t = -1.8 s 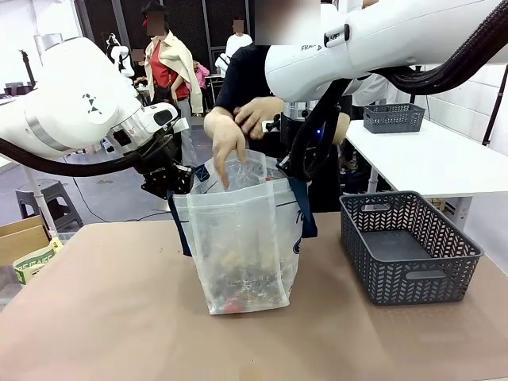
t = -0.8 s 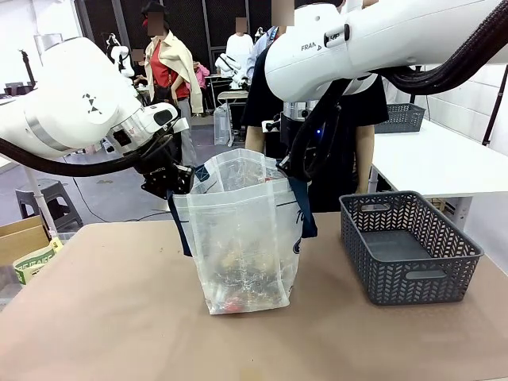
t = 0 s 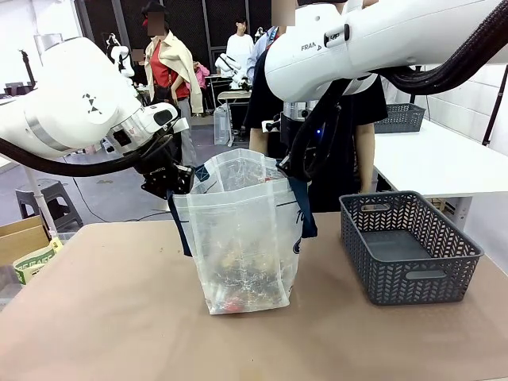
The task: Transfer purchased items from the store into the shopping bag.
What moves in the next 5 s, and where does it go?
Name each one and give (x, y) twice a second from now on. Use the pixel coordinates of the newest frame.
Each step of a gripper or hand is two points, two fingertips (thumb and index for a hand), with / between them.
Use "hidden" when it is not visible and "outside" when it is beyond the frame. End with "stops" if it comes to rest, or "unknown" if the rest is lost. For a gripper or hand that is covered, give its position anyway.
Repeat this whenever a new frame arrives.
dark gray plastic basket: (407, 248) (407, 248) (407, 248) (403, 195) (415, 149) (434, 144) (446, 147) stops
hand on the left: outside outside outside outside outside (316, 217)/(313, 225) (320, 213)/(316, 222) (327, 211)/(322, 220) stops
hand on the right: (363, 204)/(368, 211) (371, 198)/(375, 209) (380, 192)/(382, 206) (373, 162)/(378, 174) (375, 134)/(372, 146) (399, 131)/(397, 143) (411, 132)/(408, 144) (394, 129)/(391, 140) outside outside outside
robot's left gripper: (191, 209)/(190, 209) (191, 209)/(190, 209) (191, 209)/(190, 209) (191, 209)/(190, 209) (190, 209)/(189, 209) (191, 209)/(191, 209) (197, 205)/(197, 205) (204, 201)/(204, 201) (210, 198)/(210, 198) (210, 199)/(210, 199) (215, 199)/(214, 199)
robot's right gripper: (301, 197)/(301, 198) (301, 197)/(301, 198) (301, 197)/(301, 198) (301, 198)/(301, 198) (302, 198)/(302, 198) (306, 200)/(306, 200) (305, 201)/(304, 201) (287, 197)/(287, 197) (273, 193)/(273, 193) (272, 193)/(272, 193) (263, 194)/(263, 194)

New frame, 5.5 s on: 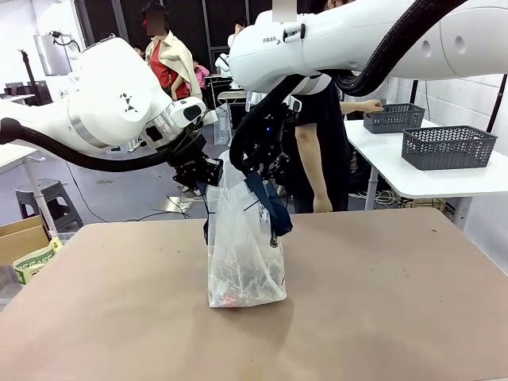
dark gray plastic basket: (394, 118) (392, 122) (402, 129) (407, 131) (411, 131) stops
hand on the left: (331, 210)/(326, 219) (330, 210)/(325, 220) (329, 210)/(325, 220) (328, 210)/(323, 220) (326, 211)/(321, 220) (325, 211)/(319, 221) (311, 208)/(310, 216) (297, 204)/(300, 212) (288, 199)/(293, 206) (286, 192)/(290, 200) (285, 186)/(288, 195)
hand on the right: (380, 103)/(383, 110) (379, 114)/(379, 121) (385, 121)/(384, 129) outside outside outside outside outside outside outside (285, 176)/(280, 186)
robot's left gripper: (220, 199)/(219, 199) (222, 200)/(222, 200) (226, 200)/(225, 200) (228, 199)/(227, 199) (229, 199)/(228, 199) (243, 184)/(230, 186) (252, 173)/(229, 181) (253, 174)/(228, 183) (254, 188)/(229, 197) (252, 200)/(237, 205) (241, 204)/(238, 204)
robot's right gripper: (257, 195)/(256, 195) (257, 196)/(256, 196) (252, 195)/(252, 195) (246, 194)/(246, 194) (241, 195)/(240, 194) stops

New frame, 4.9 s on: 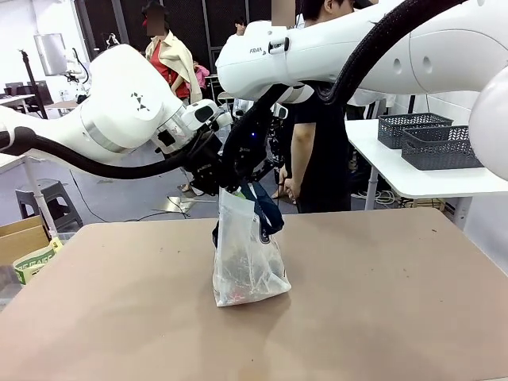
translucent shopping bag with blue handles: (248, 239) (248, 239) (249, 239) (250, 237) (251, 234) (251, 233) (251, 233) (251, 233) (246, 231) (218, 220) (172, 202)
robot's left gripper: (243, 203)/(238, 204) (239, 204)/(238, 204) (239, 204)/(238, 204) (239, 204)/(238, 205) (240, 205)/(239, 205) (240, 205)/(239, 205) (240, 205)/(239, 205) (240, 205)/(239, 205) (238, 204)/(237, 205) (207, 181)/(206, 181) (163, 160)/(162, 160)
robot's right gripper: (241, 196)/(240, 196) (240, 197)/(240, 197) (241, 194)/(235, 193) (262, 186)/(239, 179) (296, 180)/(263, 169) (319, 161)/(289, 151) (318, 168)/(297, 167) (317, 155)/(301, 161) stops

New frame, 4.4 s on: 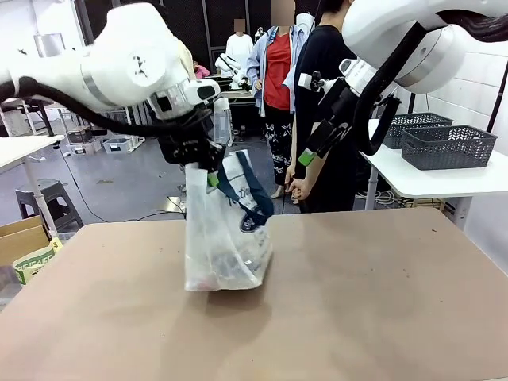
translucent shopping bag with blue handles: (227, 224) (181, 206) (135, 187) (106, 182) (100, 195) (85, 207) (65, 214) (58, 230) (57, 235) (58, 237) (58, 241)
robot's left gripper: (214, 186)/(214, 186) (173, 165)/(172, 165) (121, 141)/(120, 140) (86, 137)/(85, 137) (88, 145)/(87, 144) (73, 167)/(72, 167) (49, 182)/(48, 181) (38, 199)/(37, 198) (36, 202)/(35, 202) stops

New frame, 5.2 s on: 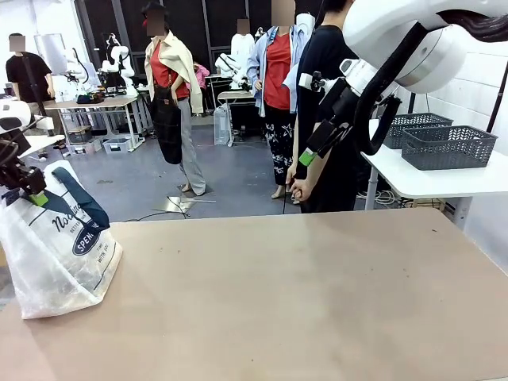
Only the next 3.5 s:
hand on the left: (289, 190)/(293, 195) (289, 190)/(293, 195) (288, 190)/(292, 195) (287, 190)/(291, 196) (286, 191)/(290, 197) (283, 192)/(287, 197) (281, 192)/(285, 197) (278, 193)/(283, 197)
robot's left gripper: (42, 203)/(27, 199) (46, 197)/(19, 190) (48, 190)/(18, 181) (48, 185)/(18, 176) (68, 161)/(44, 153) (110, 146)/(103, 135) (120, 150)/(124, 135) (119, 154)/(124, 139)

